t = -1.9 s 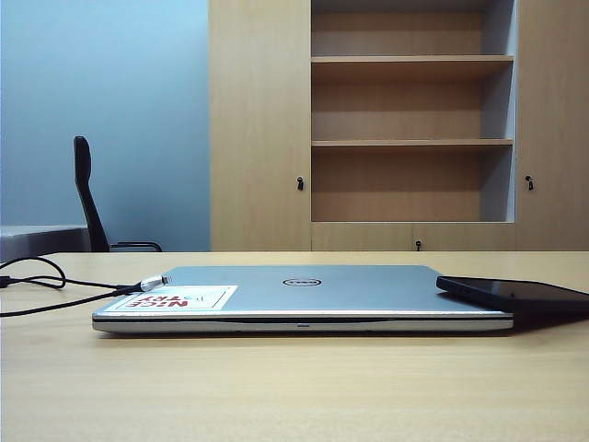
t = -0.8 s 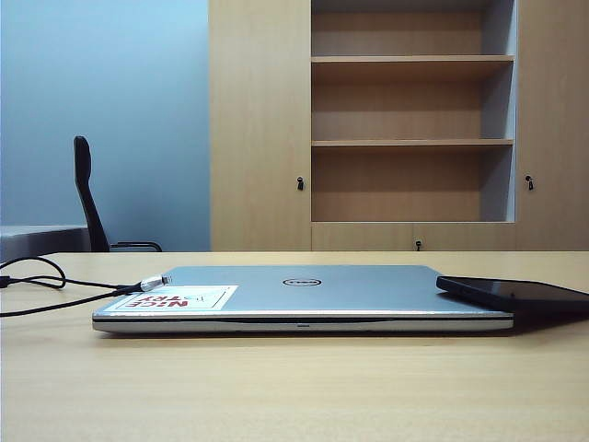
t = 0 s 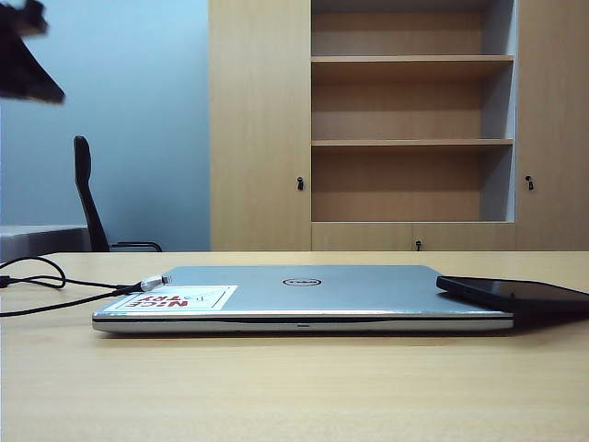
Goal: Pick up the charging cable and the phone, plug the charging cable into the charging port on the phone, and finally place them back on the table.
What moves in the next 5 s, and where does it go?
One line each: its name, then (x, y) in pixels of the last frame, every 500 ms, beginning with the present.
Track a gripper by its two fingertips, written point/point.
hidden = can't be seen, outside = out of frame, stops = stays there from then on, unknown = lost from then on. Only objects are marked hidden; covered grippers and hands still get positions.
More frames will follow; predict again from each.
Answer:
black charging cable: (87, 299) (87, 299) (87, 299) (87, 299) (87, 299) (87, 299) (87, 299) (85, 291) (67, 218) (89, 224) (93, 247)
robot's left gripper: (62, 99)/(64, 99) (81, 171)/(83, 171) (96, 219)/(113, 240) (99, 237)/(108, 265) (107, 266)/(116, 295) (112, 285)/(121, 315) (117, 283)/(126, 312) (126, 294)/(127, 296) (118, 179)/(121, 178) (159, 210)/(162, 209) (155, 237)/(158, 236)

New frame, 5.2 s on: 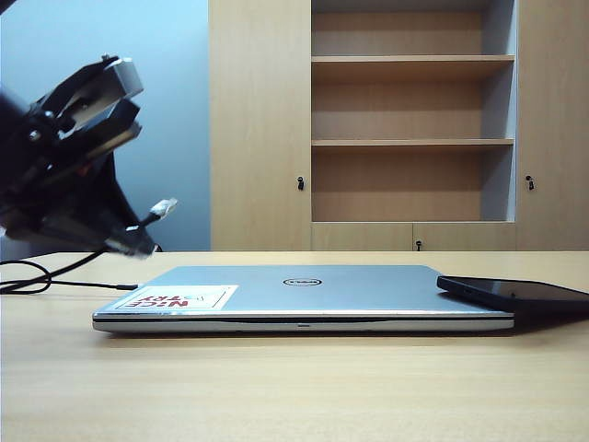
black smartphone: (517, 295) (517, 295) (517, 295) (517, 295) (517, 295) (515, 294) (512, 293) (506, 286) (493, 268) (572, 233) (580, 177)
robot's left gripper: (148, 251)/(151, 250) (148, 250)/(152, 249) (149, 250)/(152, 249) (153, 241)/(156, 241) stops
robot's right gripper: outside (572, 160)/outside (537, 208)/outside (523, 246)/(583, 308) (519, 255)/(587, 333) (499, 255)/(556, 336) (494, 255)/(548, 336) (507, 271)/(546, 325) (528, 286)/(534, 292) (577, 228)/(583, 232) outside

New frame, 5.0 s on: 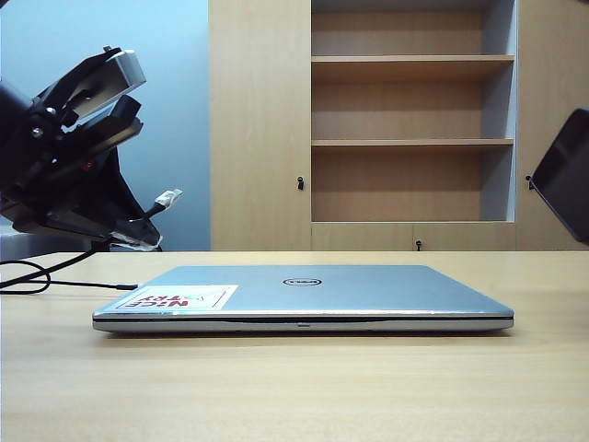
black charging cable: (92, 252) (92, 252) (92, 252) (92, 252) (92, 252) (103, 258) (116, 266) (132, 276) (136, 286) (139, 301) (140, 304)
black smartphone: (580, 177) (579, 235) (578, 285) (571, 295) (569, 295) (552, 249) (501, 201) (401, 160) (355, 164) (324, 177) (301, 179)
robot's left gripper: (154, 240)/(157, 239) (154, 240)/(157, 239) (154, 240)/(157, 239) (154, 240)/(157, 239) (154, 240)/(157, 239) (154, 240)/(157, 239) (211, 248)/(215, 247) (240, 255)/(244, 252) (241, 268)/(245, 265) (257, 281)/(261, 277) (262, 272)/(266, 269)
robot's right gripper: outside outside outside outside (571, 292)/outside outside (450, 192)/(454, 194) (361, 152)/(364, 156) (344, 155)/(346, 159) (322, 174)/(324, 177) (293, 173)/(294, 177)

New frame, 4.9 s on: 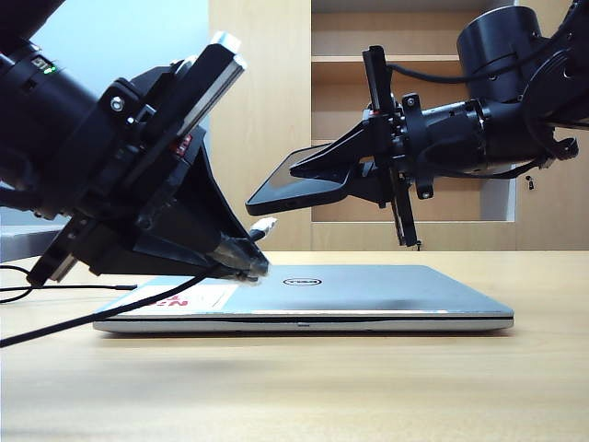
black smartphone: (302, 179) (295, 183) (289, 187) (291, 189) (289, 188) (288, 187) (288, 186) (287, 191) (283, 192) (282, 189) (277, 190)
robot's left gripper: (262, 272)/(266, 269) (262, 272)/(266, 269) (262, 272)/(266, 269) (262, 273)/(266, 269) (268, 262)/(271, 258) (269, 259)/(273, 255) (269, 260)/(272, 256) (267, 268)/(271, 264) stops
robot's right gripper: (293, 172)/(294, 176) (292, 174)/(293, 178) (283, 181)/(284, 185) (289, 191)/(290, 195) (287, 179)/(288, 183) (286, 178)/(287, 182) (279, 177)/(280, 181) (278, 184)/(279, 188) (272, 186)/(273, 190) (268, 181)/(269, 185) (269, 182)/(270, 186)

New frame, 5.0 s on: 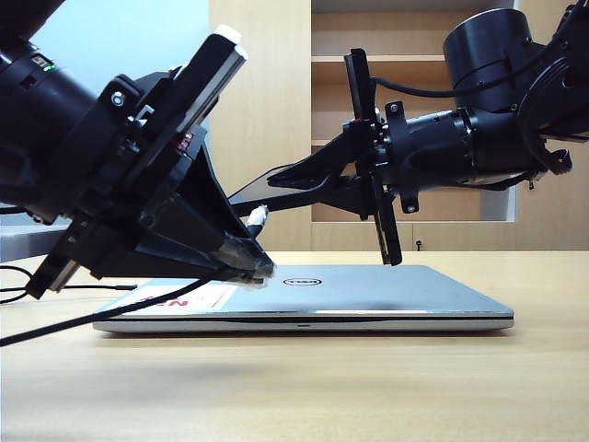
black charging cable: (139, 305) (139, 304) (139, 302) (139, 302) (139, 302) (141, 291) stops
black smartphone: (277, 190) (277, 188) (279, 184) (280, 182) (279, 167) (282, 177) stops
robot's left gripper: (267, 272)/(271, 268) (268, 265)/(272, 261) (269, 262)/(273, 258) stops
robot's right gripper: (269, 182)/(270, 186) (272, 179)/(273, 183) (273, 174)/(274, 178) (274, 175)/(275, 179) (271, 158)/(272, 162) (272, 168)/(274, 173) (282, 163)/(283, 167) (281, 169)/(282, 174) stops

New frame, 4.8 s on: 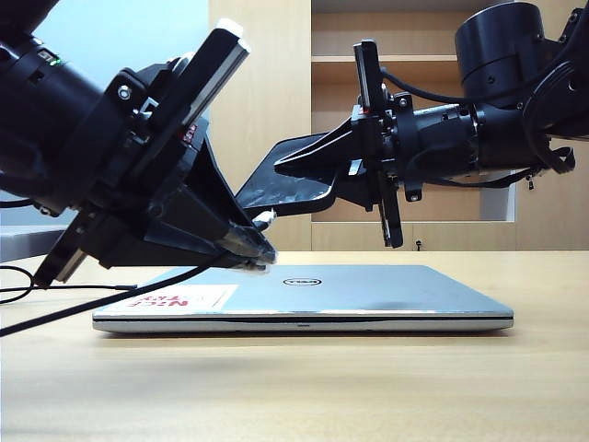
black charging cable: (141, 291) (141, 291) (142, 300) (148, 317) (166, 320) (232, 322) (278, 339) (297, 361) (298, 367) (294, 361) (292, 364)
black smartphone: (286, 176) (285, 176) (284, 175) (285, 180) (319, 176) (434, 162) (505, 180) (524, 227) (525, 260) (528, 281) (526, 295)
robot's left gripper: (269, 261)/(273, 257) (272, 255)/(276, 251) (275, 256)/(279, 252) (273, 260)/(282, 251) (268, 229)/(316, 177) (321, 62)/(324, 59) (252, 63)/(254, 61) (249, 63)/(251, 61) (249, 63)/(251, 61) (249, 63)/(251, 61) (233, 17)/(236, 15)
robot's right gripper: (278, 168)/(279, 172) (273, 167)/(274, 171) (267, 161)/(268, 165) (268, 170)/(269, 175) (303, 165)/(304, 169) (424, 165)/(425, 168) (504, 178)/(507, 181) (503, 252)/(507, 254) (506, 271)/(509, 273) (500, 266)/(526, 280) (563, 145)/(566, 145)

